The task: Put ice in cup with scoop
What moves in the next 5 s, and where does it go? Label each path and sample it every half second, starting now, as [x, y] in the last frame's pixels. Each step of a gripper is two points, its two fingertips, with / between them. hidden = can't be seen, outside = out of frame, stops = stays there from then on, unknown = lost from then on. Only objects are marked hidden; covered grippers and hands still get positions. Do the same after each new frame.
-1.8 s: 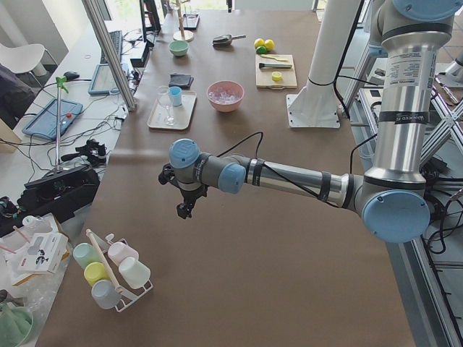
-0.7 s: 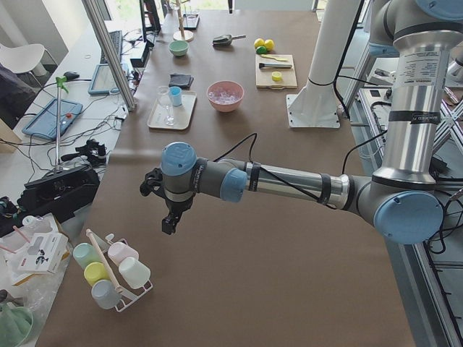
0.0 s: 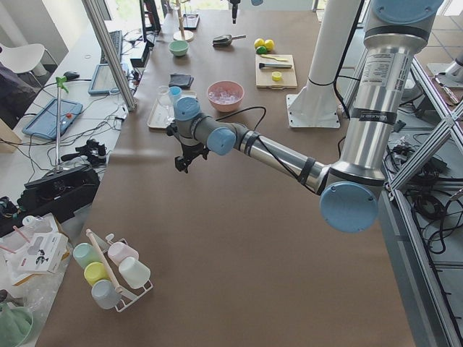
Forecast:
metal scoop: [225, 40] [225, 40] [225, 40] [225, 40] [225, 40] [224, 38] [222, 36] [220, 34] [220, 37] [222, 44] [225, 53]
robot's left gripper: [185, 176]/[202, 163] [205, 149]/[224, 143] [218, 141]/[236, 139] [214, 134]/[231, 135] [216, 123]/[233, 124] [219, 117]/[235, 117] [223, 115]/[239, 115] [225, 113]/[241, 114] [224, 113]/[240, 113] [221, 114]/[237, 114] [216, 114]/[232, 115]
robot's right gripper: [234, 25]/[235, 19] [235, 34]/[237, 29] [238, 42]/[239, 36] [242, 41]/[242, 37] [241, 42]/[241, 40] [240, 42]/[240, 41] [239, 37]/[239, 35] [237, 31]/[236, 30] [236, 28]/[234, 27] [238, 27]/[235, 26] [241, 35]/[237, 33]

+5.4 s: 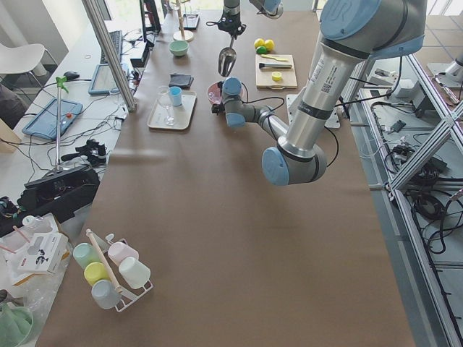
metal scoop: [227, 60] [226, 66] [226, 72] [225, 77] [224, 82] [222, 86] stops
robot's right gripper: [237, 39]/[233, 38] [232, 45]/[229, 45] [233, 51]/[229, 50] [233, 58]/[229, 57] [233, 64]/[229, 63] [231, 70]/[227, 69] [231, 73]/[227, 72] [233, 78]/[229, 76] [235, 78]/[232, 77] stops

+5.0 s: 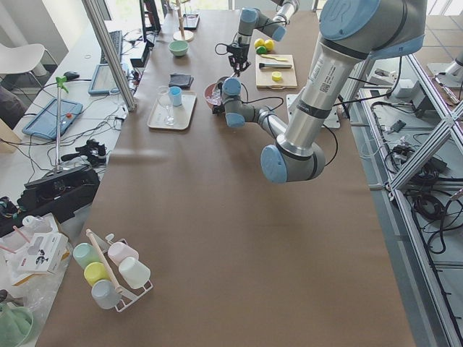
metal scoop: [221, 87] [216, 79] [209, 73] [200, 67] [188, 69] [182, 75] [183, 76] [182, 75] [181, 74] [181, 73] [191, 61]
robot's left gripper: [217, 115]/[233, 114] [217, 115]/[233, 113] [217, 114]/[233, 113] [215, 114]/[231, 113] [212, 120]/[228, 118] [214, 114]/[231, 112] [207, 114]/[223, 107] [193, 141]/[208, 129] [189, 170]/[202, 155] [189, 203]/[198, 182] [190, 243]/[193, 216]
robot's right gripper: [238, 78]/[235, 76] [235, 74]/[232, 73] [230, 67]/[227, 66] [220, 60]/[217, 59] [203, 63]/[201, 62] [203, 67]/[200, 65] [204, 64]/[201, 63] [200, 60]/[198, 58] [198, 59]/[196, 57] [199, 58]/[196, 56] [204, 49]/[201, 47]

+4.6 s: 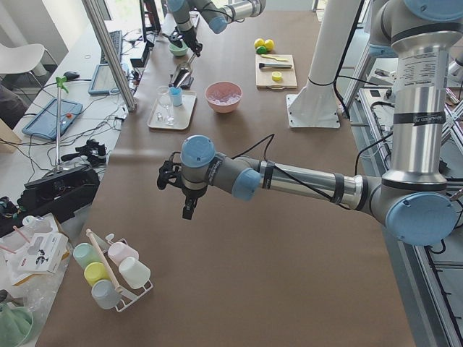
metal scoop: [182, 73] [194, 57] [205, 43] [215, 30] [221, 30] [223, 35] [225, 39] stops
robot's left gripper: [189, 216]/[196, 193] [190, 245]/[194, 218] [189, 250]/[194, 224] [188, 250]/[193, 223] [188, 249]/[194, 222] stops
robot's right gripper: [199, 57]/[197, 55] [208, 45]/[205, 43] [225, 31]/[223, 29] [234, 28]/[234, 26] [237, 32]/[237, 31] [238, 35]/[239, 33] [239, 36]/[240, 32] [241, 32]/[240, 27] [241, 20]/[240, 14] [244, 11]/[243, 5] [244, 10]/[243, 4]

